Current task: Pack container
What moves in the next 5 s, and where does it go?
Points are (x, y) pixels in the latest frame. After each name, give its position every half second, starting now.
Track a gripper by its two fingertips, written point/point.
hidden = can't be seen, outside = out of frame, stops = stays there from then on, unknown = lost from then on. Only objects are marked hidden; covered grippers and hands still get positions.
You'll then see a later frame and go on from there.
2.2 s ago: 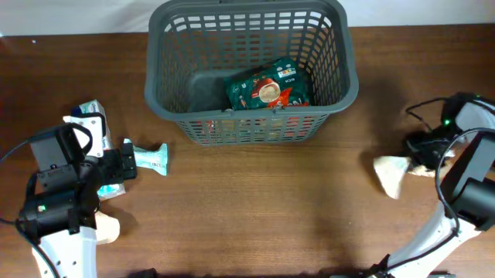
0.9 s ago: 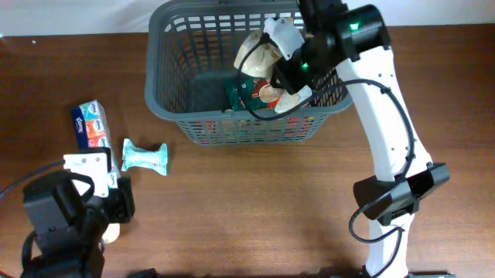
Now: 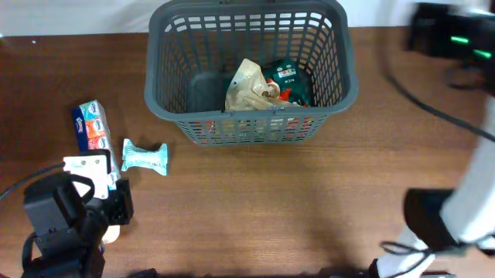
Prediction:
multicolored tissue multipack: (98, 148) (98, 148) (98, 148) (101, 145) (99, 145) (97, 141) (64, 45) (191, 26) (240, 62) (234, 81) (228, 78)
robot's left gripper: (98, 183)/(127, 180) (74, 184)/(99, 179) (60, 145)/(101, 131) (73, 158)/(105, 143) (74, 142)/(107, 129) (96, 140)/(99, 139) outside outside (253, 65)/(256, 71) (231, 80)/(232, 87) (230, 60)/(235, 99)
robot's right gripper: (410, 20)/(470, 25) (460, 124)/outside (452, 153)/outside (455, 163)/outside (455, 163)/outside (455, 163)/outside (452, 160)/outside (446, 159)/outside (442, 160)/outside stops

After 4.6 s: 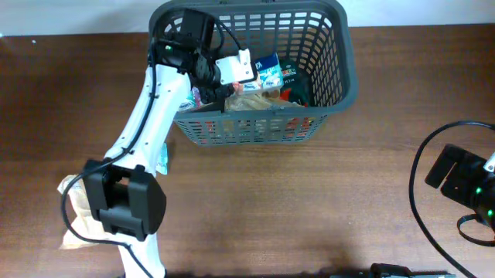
cream printed pouch: (85, 216) (85, 216) hidden (85, 216) (85, 216) (85, 216) (85, 216) (82, 207) (61, 175) (37, 53) (141, 27)
robot's left gripper: (230, 82)/(232, 88) (229, 56)/(236, 94) (63, 25)/(115, 34) (82, 153)/(122, 140) (84, 208)/(128, 196) (62, 197)/(107, 190) (62, 203)/(98, 192) (90, 198)/(95, 196) (56, 147)/(57, 147) outside outside
robot's right gripper: (442, 160)/outside (442, 159)/outside (440, 154)/outside (436, 150)/(492, 175) (428, 138)/(483, 160) (417, 137)/(473, 154) (429, 144)/(487, 163) (432, 149)/(492, 169) (434, 147)/(493, 167) (434, 147)/(493, 167) (433, 151)/(493, 171)

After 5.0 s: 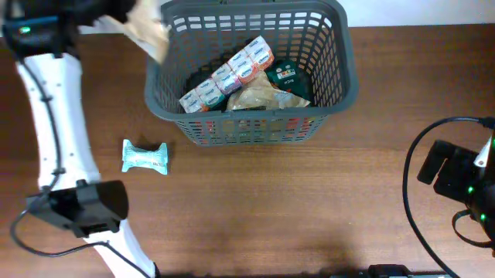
cream printed pouch: (141, 27) (218, 86) (199, 83) (203, 70) (207, 63) stops
small turquoise packet: (145, 158) (145, 158) hidden (145, 158) (145, 158) (145, 158) (145, 158) (145, 158) (145, 180) stops
robot's left gripper: outside (257, 60)/(257, 60) (227, 68)/(227, 69) (223, 41)/(237, 74) outside/(109, 10) (90, 113)/(121, 107) (134, 127)/(166, 116) (141, 132)/(150, 111) (150, 170)/(156, 149) (118, 166)/(133, 141) (104, 158)/(124, 130)
robot's right gripper: (433, 151)/(493, 171) (432, 151)/(492, 171) (431, 153)/(490, 173) (430, 153)/(490, 173) (430, 153)/(489, 172) (427, 149)/(486, 168) (427, 149)/(486, 167) (427, 147)/(486, 165) (427, 147)/(486, 165) (424, 145)/(482, 162) (424, 144)/(482, 161)

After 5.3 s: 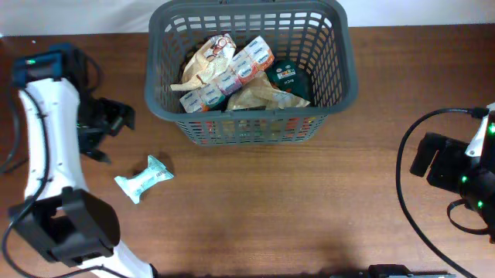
small turquoise packet: (144, 179) (144, 179) (144, 179) (143, 181) (140, 187) (136, 194) (133, 196) (128, 198) hidden hidden hidden
robot's left gripper: (113, 159)/(133, 129) (132, 164)/(143, 134) (153, 170)/(151, 145) (160, 188)/(156, 165) (148, 195)/(144, 172) (141, 199)/(138, 173) (142, 206)/(140, 180) (140, 191)/(139, 190) (126, 152)/(126, 151) outside outside
robot's right gripper: (422, 144)/(481, 161) (418, 145)/(476, 160) (412, 145)/(471, 158) (412, 146)/(471, 158) (412, 146)/(471, 158) (413, 147)/(472, 159) (415, 148)/(475, 161) stops

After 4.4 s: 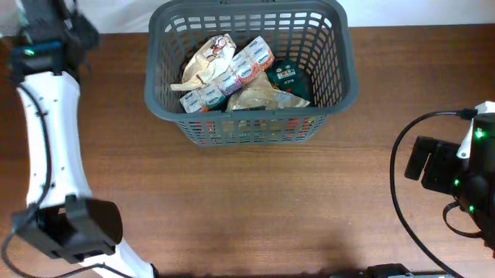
small turquoise packet: hidden hidden (255, 40) hidden hidden (225, 74) stops
robot's left gripper: (76, 26)/(77, 25) outside (260, 51)/(261, 52) (231, 82)/(232, 82) (221, 83)/(233, 95) (190, 19)/(228, 45) (56, 68)/(125, 57) outside/(55, 136) outside/(26, 179) outside/(15, 196) outside/(15, 196)
robot's right gripper: (417, 146)/(477, 159) (417, 146)/(477, 159) (417, 147)/(477, 160) (417, 147)/(477, 160) (417, 147)/(477, 160) (418, 144)/(478, 157) (465, 182)/outside (474, 248)/outside (447, 272)/outside outside (441, 276)/outside

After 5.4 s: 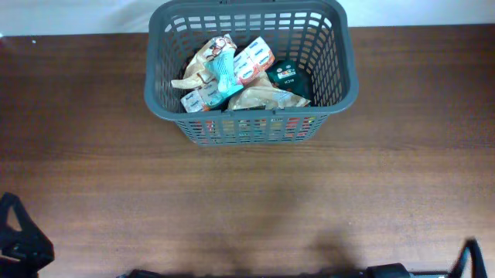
robot's left gripper: outside/(16, 195) outside/(16, 195) outside/(16, 195) outside/(16, 195) outside/(16, 195) outside/(17, 196) (9, 177)/(63, 140) (105, 154)/(141, 130) (118, 161)/(148, 138) (104, 183)/(129, 159) (102, 189)/(130, 167)
robot's right gripper: (472, 235)/outside (420, 162)/(473, 169) (383, 153)/(427, 159) (361, 163)/(401, 167) stops

